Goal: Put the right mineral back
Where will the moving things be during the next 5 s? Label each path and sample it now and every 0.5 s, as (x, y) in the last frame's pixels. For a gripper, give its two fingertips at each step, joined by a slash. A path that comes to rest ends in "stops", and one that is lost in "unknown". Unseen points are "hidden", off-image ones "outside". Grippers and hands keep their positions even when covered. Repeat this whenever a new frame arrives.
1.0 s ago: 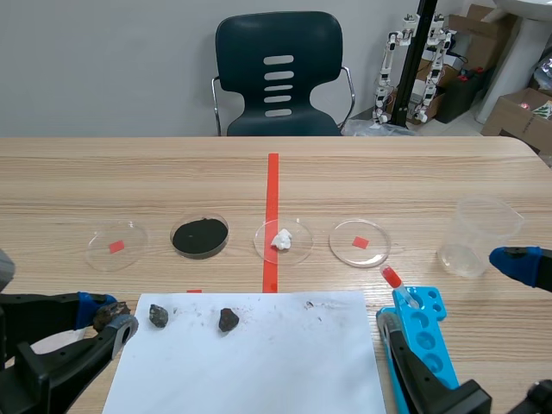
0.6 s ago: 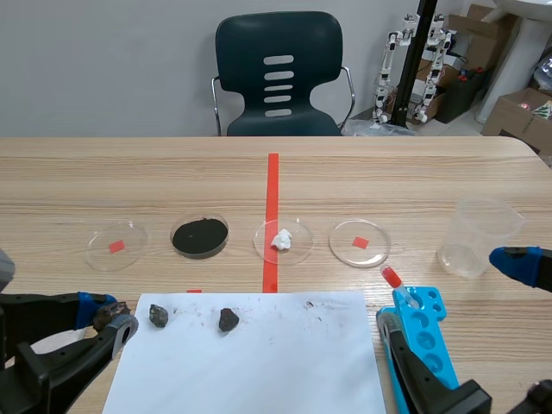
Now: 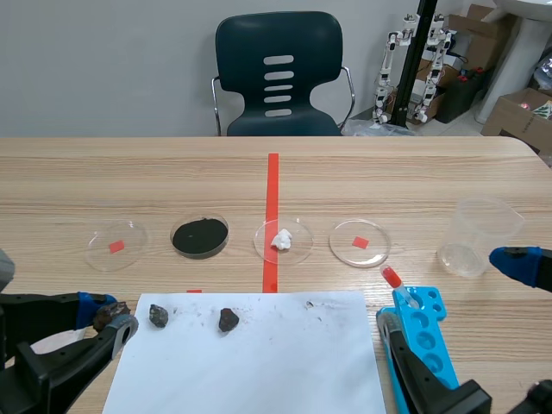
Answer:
dark mineral rock: (112, 317) (112, 317) (142, 292) (232, 285) (322, 279) (320, 298) (317, 309) (321, 314) stops
robot's left gripper: (109, 308)/(119, 317) (109, 309)/(119, 317) (145, 281)/(154, 289) (230, 212)/(238, 219) (319, 271)/(326, 279) (316, 292)/(323, 298) (311, 300)/(318, 306) (300, 290)/(330, 317) (281, 264)/(319, 299) (230, 218)/(270, 249) (206, 216)/(247, 247)

